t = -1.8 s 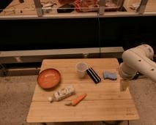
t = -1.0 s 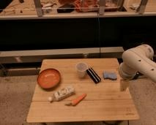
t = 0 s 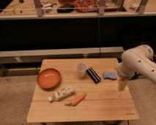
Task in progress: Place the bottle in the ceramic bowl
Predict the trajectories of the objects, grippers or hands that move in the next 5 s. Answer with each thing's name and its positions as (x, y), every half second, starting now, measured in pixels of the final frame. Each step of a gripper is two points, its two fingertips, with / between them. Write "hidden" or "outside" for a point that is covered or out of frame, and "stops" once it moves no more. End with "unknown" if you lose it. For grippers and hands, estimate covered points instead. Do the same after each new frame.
robot's right gripper: (119, 90)/(114, 72) (110, 89)/(105, 71) (102, 91)/(96, 72) (96, 94)/(89, 75) (90, 98)/(81, 80) (83, 102)/(75, 85) (81, 103)/(72, 87) (77, 104)/(69, 88) (76, 104)/(68, 88) (74, 103)/(66, 88) (73, 103)/(66, 88)

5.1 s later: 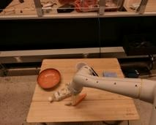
white labeled plastic bottle: (62, 94) (62, 94) (62, 94) (62, 94) (62, 95) (62, 96) (62, 98) stops
robot's right gripper: (73, 103)/(66, 88) (73, 103)/(66, 88) (73, 103)/(65, 88) (72, 103)/(65, 88) (71, 104)/(64, 90) (70, 103)/(65, 93) (68, 101)/(65, 96) (67, 99)/(66, 98) stops

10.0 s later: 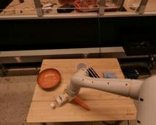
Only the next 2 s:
white labeled plastic bottle: (62, 99) (63, 98) (63, 96) (63, 92) (63, 89)
orange carrot: (79, 102) (79, 102) (79, 100) (79, 96) (79, 94)
robot's right gripper: (67, 99)/(67, 98) (67, 99)/(67, 98) (67, 94)/(67, 93) (68, 92)/(67, 91) (68, 87)/(67, 86)

